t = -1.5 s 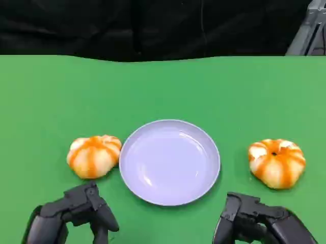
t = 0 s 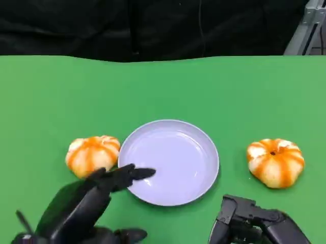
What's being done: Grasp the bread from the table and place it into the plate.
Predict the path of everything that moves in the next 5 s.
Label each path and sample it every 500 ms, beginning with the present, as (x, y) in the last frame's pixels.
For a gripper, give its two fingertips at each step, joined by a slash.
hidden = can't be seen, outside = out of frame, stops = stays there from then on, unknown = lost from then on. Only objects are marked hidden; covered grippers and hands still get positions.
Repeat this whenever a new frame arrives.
orange-striped bread bun: (94, 157) (94, 157) (94, 157) (94, 155) (100, 144) (130, 109) (175, 141) (188, 174) stops
left gripper: (146, 234)/(155, 172) (126, 197)/(131, 140) (108, 173)/(110, 127) (98, 173)/(99, 137) (102, 169)/(104, 133) (127, 139)/(133, 101) (170, 168)/(179, 128) (166, 179)/(184, 148) (158, 173)/(175, 134) (135, 179)/(151, 149) (103, 214)/(125, 211)
right gripper: (235, 243)/(213, 243) (233, 243)/(211, 243) (232, 243)/(209, 243) (231, 243)/(208, 243) (230, 243)/(206, 243) (228, 243)/(205, 243) (228, 243)/(205, 243) (228, 243)/(205, 243) (227, 243)/(204, 243) (226, 243)/(202, 243) (234, 243)/(212, 243)

